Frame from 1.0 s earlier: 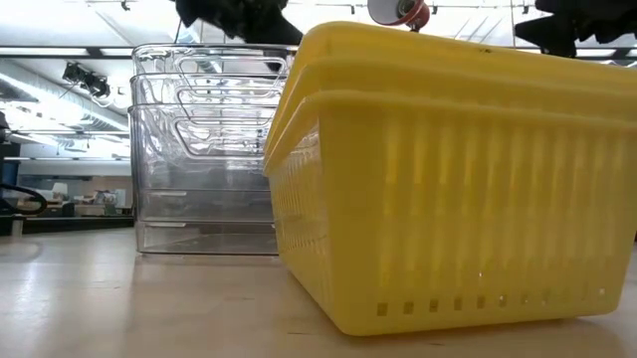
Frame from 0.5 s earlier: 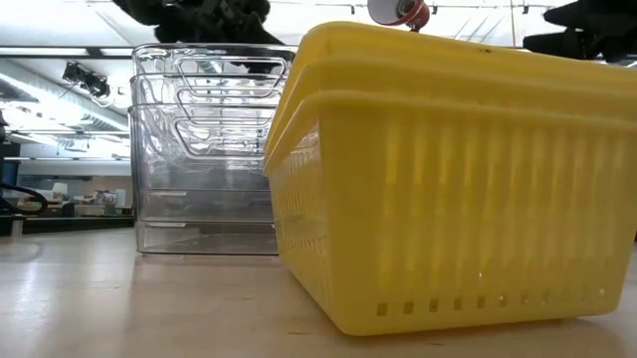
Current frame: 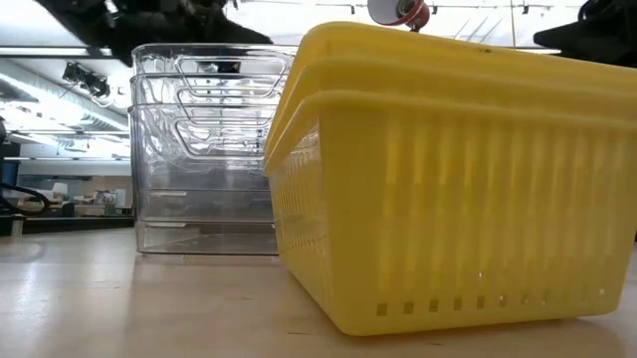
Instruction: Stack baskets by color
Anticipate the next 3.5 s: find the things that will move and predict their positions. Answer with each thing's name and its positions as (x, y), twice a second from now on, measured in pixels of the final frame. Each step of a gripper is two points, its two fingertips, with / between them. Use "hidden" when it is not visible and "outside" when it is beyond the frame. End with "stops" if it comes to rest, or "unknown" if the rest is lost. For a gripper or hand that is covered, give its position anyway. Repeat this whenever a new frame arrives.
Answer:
robot's left gripper: (272, 40)/(271, 39) (226, 46)/(225, 45) (186, 43)/(185, 42) (172, 56)/(172, 56) stops
robot's right gripper: (535, 32)/(516, 54) (523, 59)/(512, 74) (513, 71)/(508, 82) stops

